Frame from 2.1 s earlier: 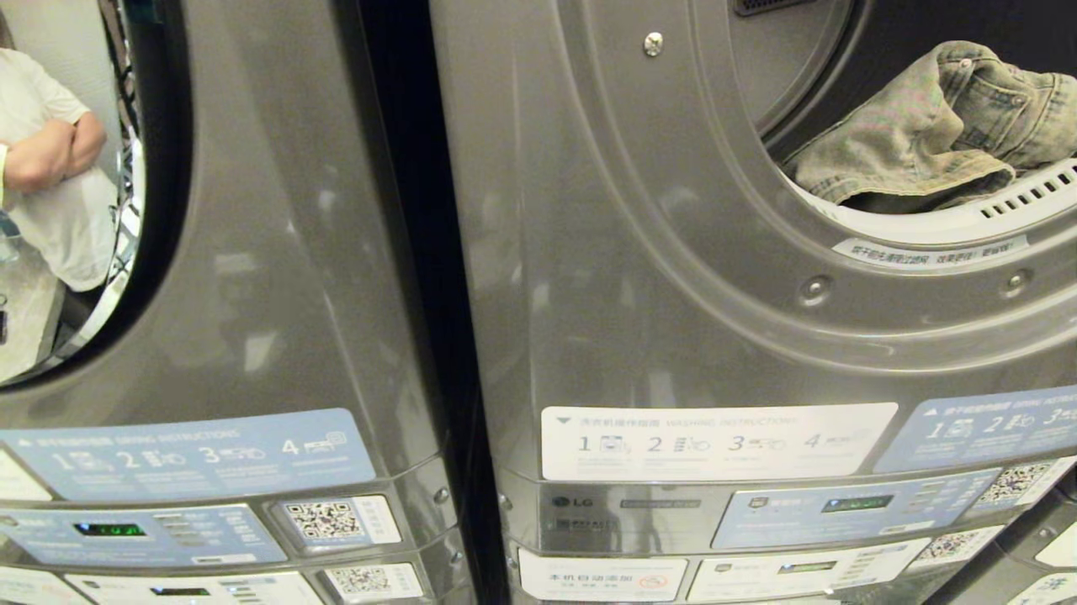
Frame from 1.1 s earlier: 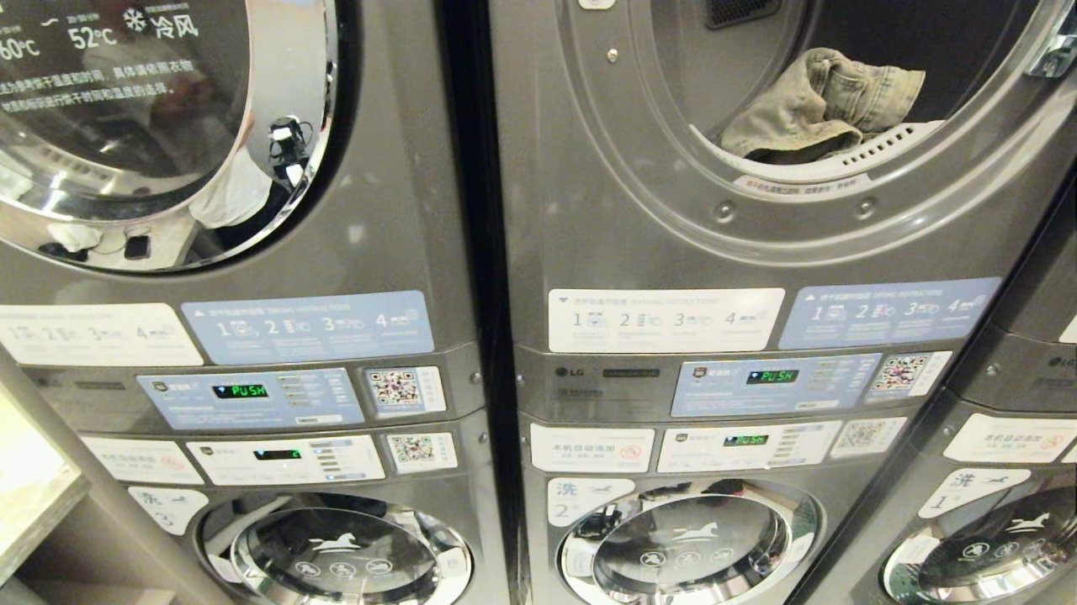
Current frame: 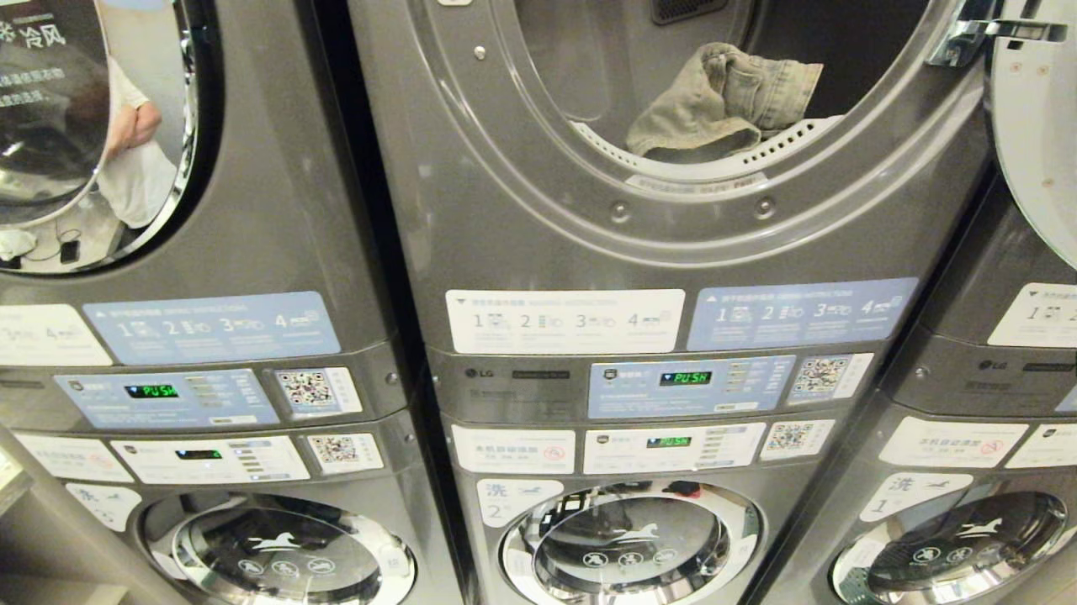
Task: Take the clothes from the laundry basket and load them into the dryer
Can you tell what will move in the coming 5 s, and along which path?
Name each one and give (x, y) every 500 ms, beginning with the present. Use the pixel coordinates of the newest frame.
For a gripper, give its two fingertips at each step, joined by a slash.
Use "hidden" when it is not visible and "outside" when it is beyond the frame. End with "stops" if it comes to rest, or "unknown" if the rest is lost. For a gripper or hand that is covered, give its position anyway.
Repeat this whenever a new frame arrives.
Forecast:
round glass dryer door: (1040, 109) (998, 122) (951, 134) (909, 138) (909, 138) (909, 138) (909, 138) (900, 141) (889, 145) (883, 147) (880, 148)

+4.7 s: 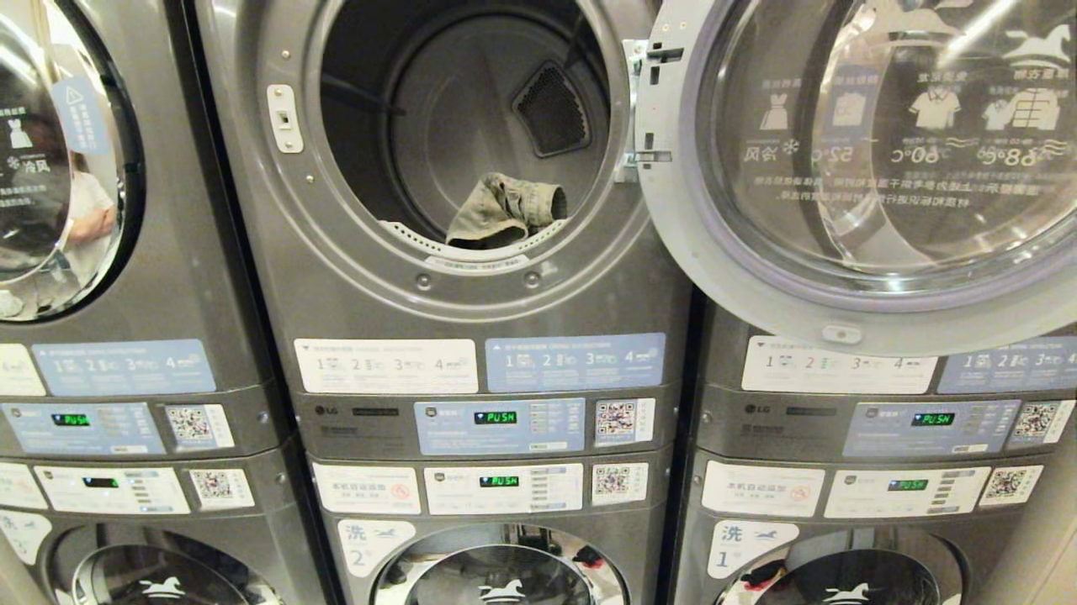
robot's right gripper: outside outside outside outside outside outside outside outside outside (1061, 373)/(1063, 374) outside

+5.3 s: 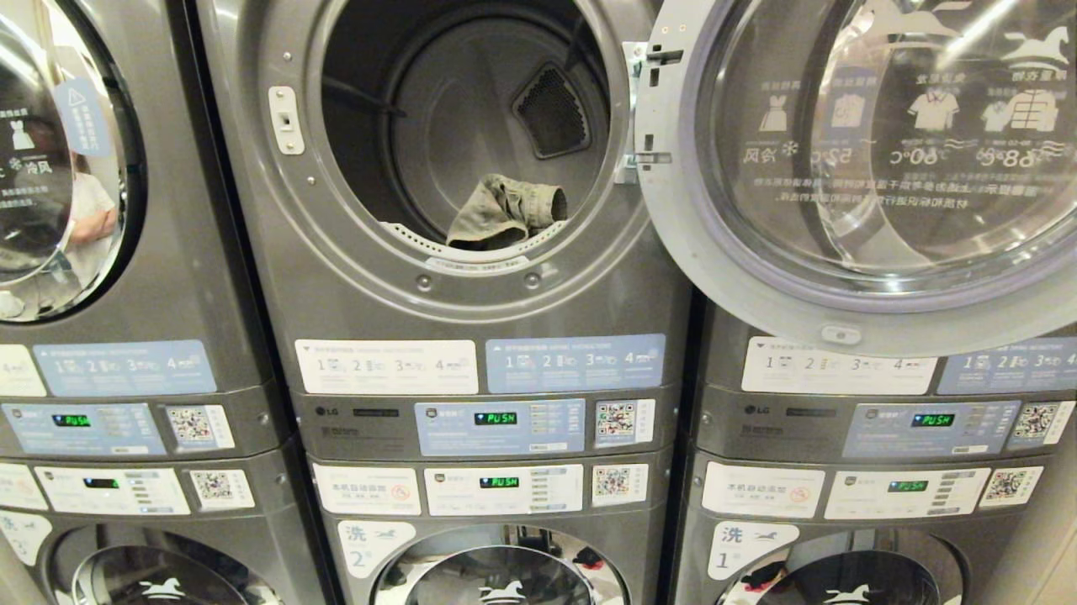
round glass dryer door: (880, 148) (880, 148) (880, 148) (880, 149) (879, 162) (871, 181) (794, 192) (502, 185) (429, 175) (440, 176) (389, 163)
robot's right gripper: outside outside outside outside (1066, 276)/(1068, 277) (1054, 374)/(1055, 374) (1063, 422)/(1063, 421) (982, 220)/(982, 219) (716, 287)/(717, 285) (620, 347)/(622, 346) (540, 309)/(542, 308)

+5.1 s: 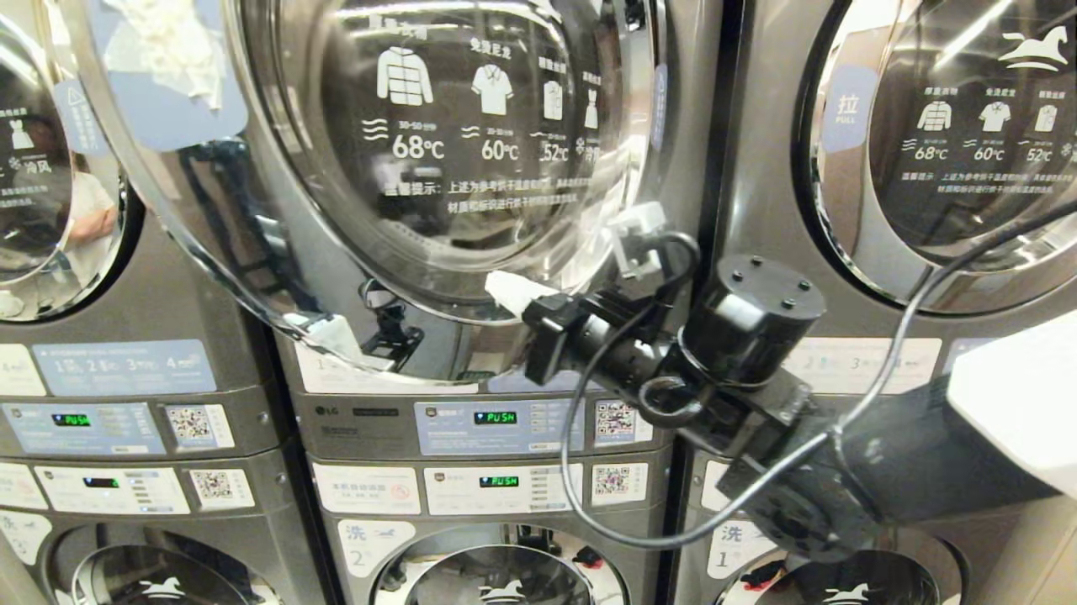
round glass dryer door: (374, 160) (397, 149) (419, 138) (441, 128) (441, 128) (441, 128) (441, 128) (437, 129) (424, 133) (386, 147) (365, 163)
robot's right gripper: (502, 276)/(504, 275) (543, 267)/(546, 267) (836, 418)/(839, 418) (1042, 587)/(1046, 586) outside outside outside outside stops

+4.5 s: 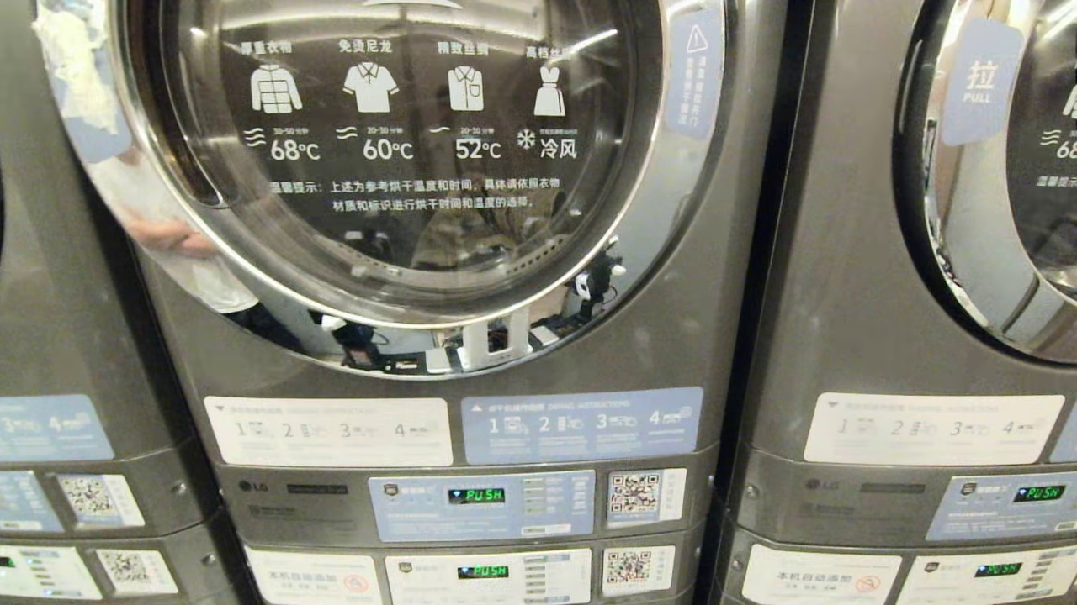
round glass dryer door: (384, 148) (363, 164) (362, 165) (361, 165) (363, 165) (370, 164) (379, 161) (385, 161) stops
robot's left gripper: outside outside outside outside (4, 23)/(10, 23) (86, 79)/(91, 80) (114, 110)/(118, 110) (134, 119)/(139, 119) (149, 150)/(154, 150) (149, 147)/(154, 147) (165, 134)/(170, 135)

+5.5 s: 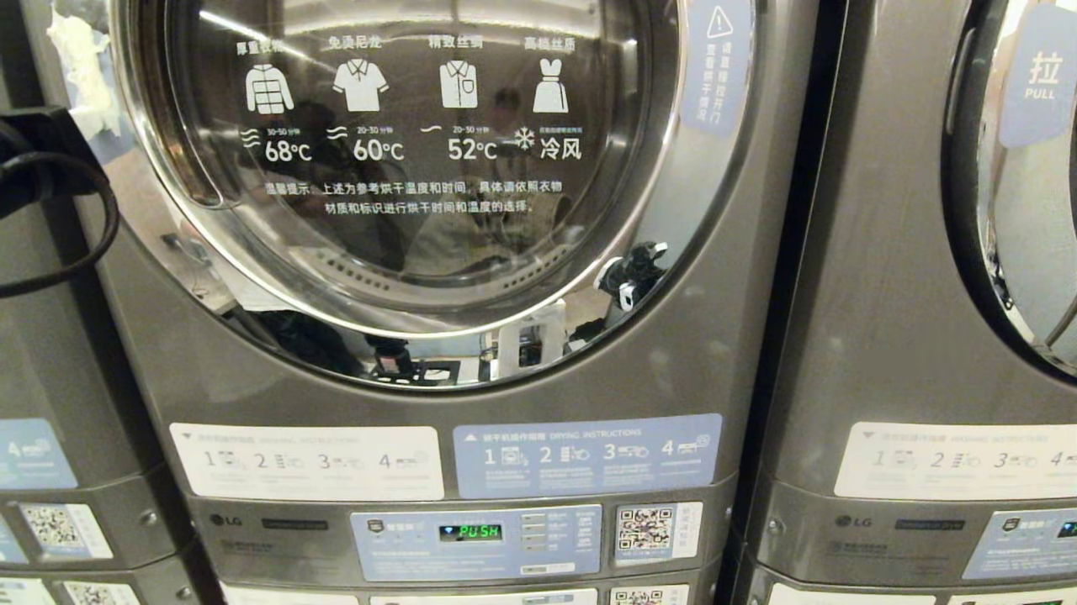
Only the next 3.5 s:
robot's left gripper: (184, 142)/(188, 142) outside/(4, 1) outside outside outside stops

